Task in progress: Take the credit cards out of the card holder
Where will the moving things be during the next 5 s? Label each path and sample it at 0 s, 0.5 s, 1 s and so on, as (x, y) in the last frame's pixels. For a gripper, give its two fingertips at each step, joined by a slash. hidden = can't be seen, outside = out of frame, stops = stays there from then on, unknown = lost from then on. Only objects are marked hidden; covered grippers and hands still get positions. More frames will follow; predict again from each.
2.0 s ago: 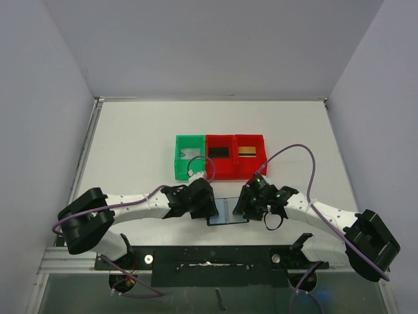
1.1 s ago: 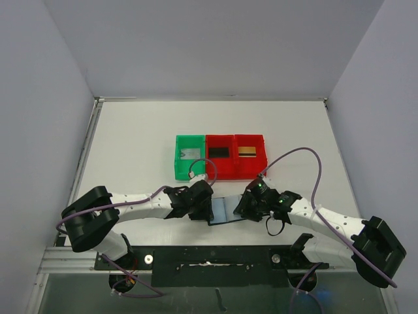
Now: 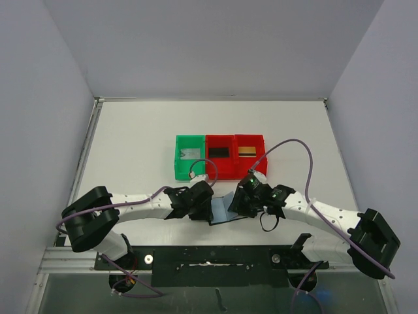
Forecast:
robot's left gripper: (208, 218)/(212, 218) (207, 217)/(212, 217) (201, 211)/(207, 210) (204, 208)/(210, 207) (210, 205)/(221, 202) (212, 212)/(222, 209) (212, 214)/(217, 213) (212, 214)/(216, 213) (211, 214)/(215, 213) stops
robot's right gripper: (229, 210)/(234, 212) (223, 208)/(230, 210) (216, 206)/(224, 208) (225, 203)/(229, 206) (229, 198)/(236, 202) (228, 202)/(236, 207) (224, 204)/(229, 206) (224, 207)/(228, 209) (224, 208)/(227, 210) stops

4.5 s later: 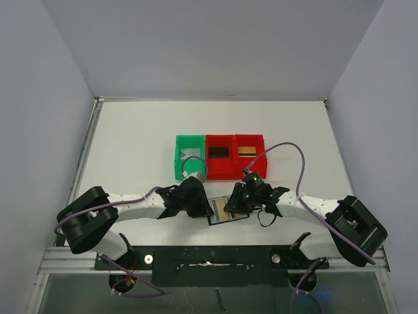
robot's left gripper: (211, 214)/(213, 214) (211, 214)/(212, 214) (213, 214)/(213, 214) (213, 214)/(213, 214) (213, 214)/(213, 214) (210, 214)/(210, 214) (208, 210)/(215, 210) (207, 207)/(216, 207) (211, 205)/(220, 204) (213, 214)/(215, 214) (213, 215)/(214, 215)

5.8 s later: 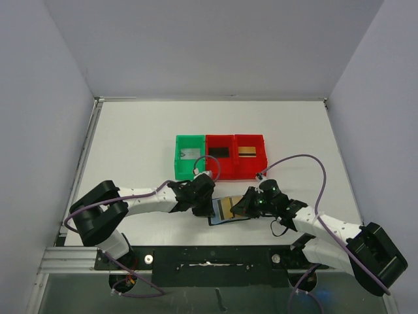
gold credit card: (225, 209) (228, 209) (229, 209) (229, 209) (229, 209) (229, 209) (234, 205) (247, 198) (256, 198) (260, 181) (265, 164)
robot's left gripper: (215, 215)/(215, 215) (214, 215)/(214, 215) (215, 209)/(221, 209) (222, 212)/(222, 212) (222, 212)/(222, 212) (221, 212)/(221, 212) (220, 212)/(220, 212) (209, 206)/(220, 206) (185, 189)/(199, 186) (160, 186)/(177, 182) (143, 177)/(161, 174)
robot's right gripper: (230, 210)/(230, 210) (234, 212)/(234, 212) (235, 213)/(235, 213) (234, 212)/(234, 212) (230, 209)/(233, 211) (229, 211)/(229, 211) (235, 206)/(235, 206) (249, 197)/(249, 197) (253, 204)/(253, 204) (249, 199)/(249, 199) (267, 165)/(267, 165)

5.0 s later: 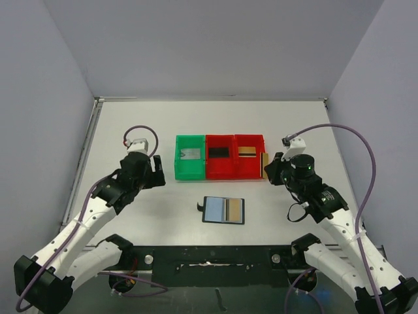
gold credit card: (265, 166) (268, 156) hidden hidden hidden hidden hidden hidden hidden (246, 153) (246, 153)
robot's left gripper: (145, 177)/(163, 175) (137, 173)/(155, 170) (136, 172)/(155, 169) (136, 171)/(155, 168) (136, 171)/(155, 168) (136, 171)/(155, 168) (137, 171)/(155, 168) (137, 172)/(156, 169) (138, 172)/(157, 169) (153, 174)/(169, 173) (181, 184)/(191, 180)
robot's right gripper: (266, 167)/(266, 167) (270, 152)/(270, 152) (256, 148)/(256, 148) (252, 154)/(252, 154) (248, 146)/(248, 146) (246, 150)/(247, 149) (247, 152)/(248, 150) (248, 156)/(249, 152) (248, 134)/(252, 127) (256, 147)/(272, 145) (241, 195)/(251, 201)

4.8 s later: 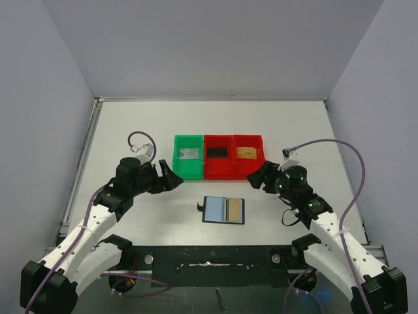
black card holder: (223, 210) (223, 210) (223, 210) (223, 210) (222, 210) (222, 210) (221, 210) (217, 209) stops
gold credit card: (233, 210) (233, 210) (233, 210) (232, 210) (231, 210) (230, 210) (229, 210) (226, 209) (226, 209) (223, 209) (221, 209)
robot's left gripper: (169, 182)/(182, 180) (198, 197)/(209, 195) (214, 206)/(222, 204) (217, 205)/(224, 204) (219, 208)/(223, 207) (223, 210)/(224, 210) (223, 211)/(223, 211) (219, 210)/(219, 210) (217, 210)/(217, 210) (213, 210)/(213, 210) (213, 210)/(213, 210)
robot's right gripper: (248, 175)/(260, 179) (238, 198)/(247, 204) (236, 202)/(241, 205) (235, 205)/(238, 207) (235, 206)/(237, 207) (235, 206)/(237, 207) (234, 206)/(236, 208) (234, 204)/(236, 206) (227, 207)/(229, 209) (228, 208)/(231, 209) (221, 199)/(224, 200)

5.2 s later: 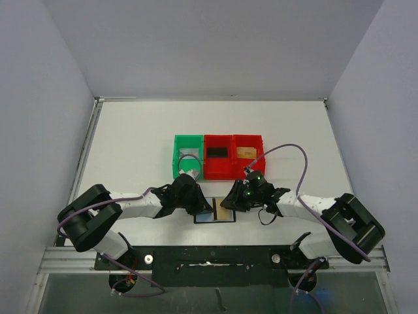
gold credit card: (221, 209) (220, 209) (219, 210) (216, 208) (212, 204) (209, 199) (216, 191) (219, 190) (221, 192) stops
robot's left gripper: (213, 210)/(213, 210) (211, 211)/(214, 209) (212, 212)/(213, 212) (207, 210)/(207, 210) (204, 208)/(204, 208) (206, 200)/(206, 200) (212, 192)/(212, 192) (215, 192)/(215, 192) stops
robot's right gripper: (220, 204)/(224, 206) (220, 205)/(222, 207) (219, 206)/(221, 208) (220, 205)/(223, 207) (221, 198)/(229, 202) (226, 194)/(236, 198) (232, 187)/(236, 191) (226, 189)/(228, 190) (225, 190)/(225, 190) stops

